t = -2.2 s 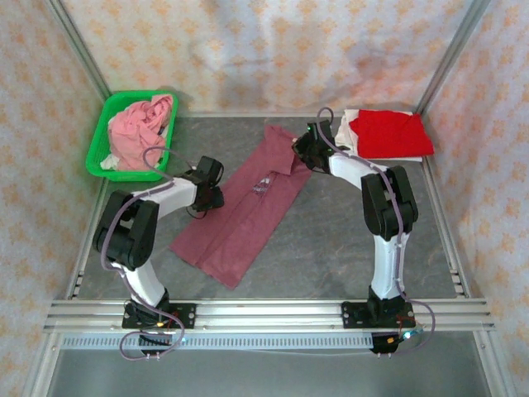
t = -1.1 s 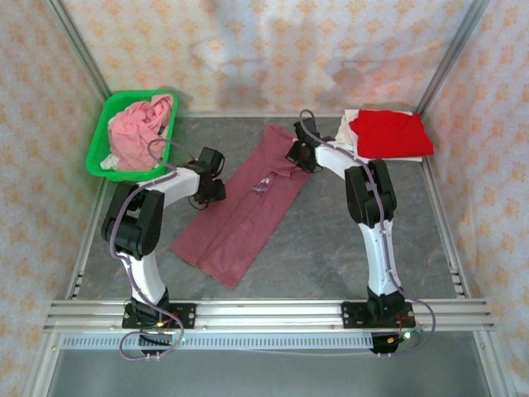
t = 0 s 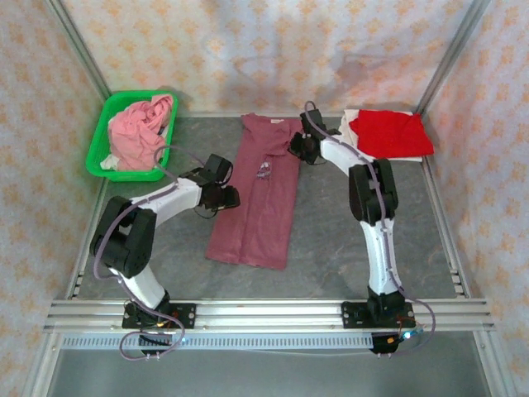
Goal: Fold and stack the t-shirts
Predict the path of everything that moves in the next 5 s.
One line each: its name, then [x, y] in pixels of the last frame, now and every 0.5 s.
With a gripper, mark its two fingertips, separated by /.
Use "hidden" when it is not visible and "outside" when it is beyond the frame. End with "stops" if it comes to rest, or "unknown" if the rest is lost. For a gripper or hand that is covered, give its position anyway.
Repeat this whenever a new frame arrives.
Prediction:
maroon t-shirt: [260, 194] [261, 193] [269, 185] stops
robot's left gripper: [225, 204]/[235, 202] [228, 206]/[237, 204] [228, 198]/[239, 195] [208, 237]/[224, 233] [213, 253]/[227, 249] [214, 253]/[227, 250] [214, 253]/[221, 252] [232, 245]/[241, 243] [233, 246]/[243, 244] [232, 247]/[238, 245] [233, 246]/[233, 246]
robot's right gripper: [292, 151]/[294, 152] [288, 173]/[288, 173] [293, 161]/[294, 161] [289, 185]/[297, 189] [286, 215]/[294, 218] [290, 216]/[298, 220] [300, 219]/[309, 224] [306, 225]/[316, 229] [306, 225]/[316, 229] [302, 230]/[312, 235] [298, 244]/[305, 248]

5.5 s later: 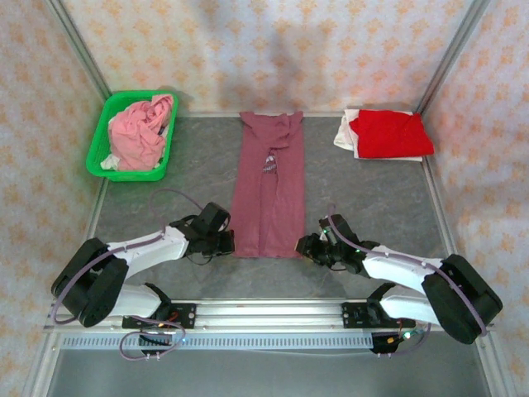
maroon t-shirt: [269, 187] [269, 187] [269, 198] [269, 186] [267, 171] [267, 165] [267, 164] [267, 164] [266, 172] [266, 183] [266, 184]
robot's left gripper: [232, 247]/[232, 247] [230, 245]/[231, 245] [237, 260]/[237, 260] [235, 228]/[235, 228] [231, 184]/[232, 184] [232, 163]/[232, 163] [222, 145]/[237, 143] [242, 194]/[250, 193] [242, 202]/[250, 201] [226, 213]/[243, 211] [215, 240]/[232, 235]
robot's right gripper: [297, 248]/[303, 251] [298, 246]/[298, 246] [307, 256]/[307, 256] [308, 229]/[308, 229] [301, 178]/[301, 178] [298, 160]/[298, 160] [298, 142]/[305, 146] [287, 185]/[287, 185] [289, 203]/[289, 203] [293, 204]/[299, 208] [307, 221]/[315, 225]

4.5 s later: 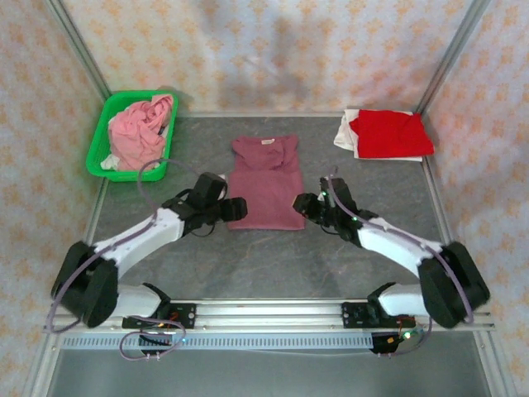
maroon t-shirt: [266, 184] [266, 184] [266, 184] [266, 184] [266, 184] [266, 184] [266, 184] [266, 184] [266, 183] [265, 185] [266, 195]
robot's left gripper: [224, 212]/[243, 209] [215, 240]/[232, 235] [223, 230]/[238, 225] [227, 227]/[241, 222] [230, 226]/[242, 222] [233, 225]/[240, 223] [237, 223]/[237, 223] [235, 225]/[235, 225] [235, 225]/[235, 224] [234, 222]/[235, 222] [232, 236]/[232, 236]
robot's right gripper: [295, 203]/[302, 207] [307, 221]/[315, 226] [306, 218]/[314, 223] [306, 218]/[314, 223] [306, 218]/[313, 222] [306, 221]/[314, 225] [298, 224]/[306, 229] [297, 223]/[304, 229] [298, 223]/[303, 227] [300, 220]/[300, 220] [300, 235]/[300, 235]

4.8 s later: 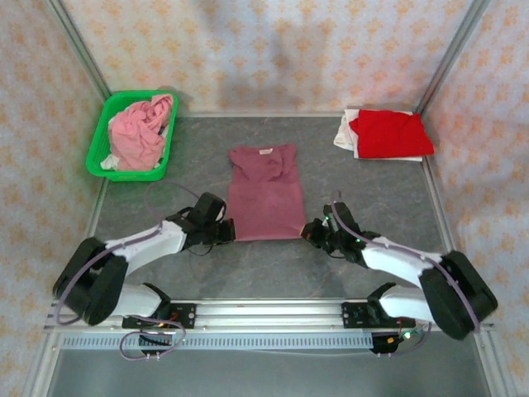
maroon t-shirt: [265, 194] [267, 196] [268, 187] [265, 177] [262, 174] [262, 174] [262, 174] [260, 174] [265, 171] [315, 145] [349, 128]
robot's left gripper: [233, 235]/[233, 235] [231, 222]/[231, 222] [229, 183]/[229, 183] [224, 164]/[224, 164] [213, 134]/[230, 131] [232, 177]/[243, 176] [230, 180]/[240, 179] [231, 180]/[240, 179] [224, 181]/[241, 178] [208, 169]/[227, 164] [220, 176]/[239, 173]
robot's right gripper: [303, 232]/[303, 232] [307, 221]/[307, 221] [308, 182]/[308, 182] [302, 160]/[302, 160] [298, 135]/[308, 141] [292, 156]/[304, 164] [284, 166]/[300, 173] [273, 168]/[285, 174] [279, 172]/[280, 173] [316, 143]/[317, 144] [357, 116]/[359, 116]

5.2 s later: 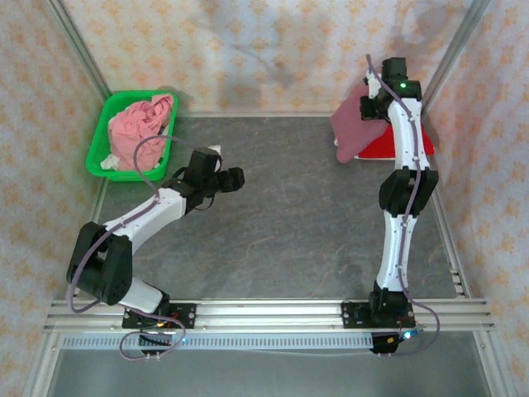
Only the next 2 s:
maroon t-shirt: [359, 123] [380, 123] [389, 134] stops
robot's left gripper: [221, 178]/[240, 175] [224, 178]/[243, 176] [221, 178]/[241, 176] [192, 169]/[222, 166] [144, 206]/[175, 199]
robot's right gripper: [365, 113]/[367, 113] [388, 110]/[390, 110] [403, 112]/[431, 114] [405, 121]/[435, 130] [369, 192]/[399, 201]

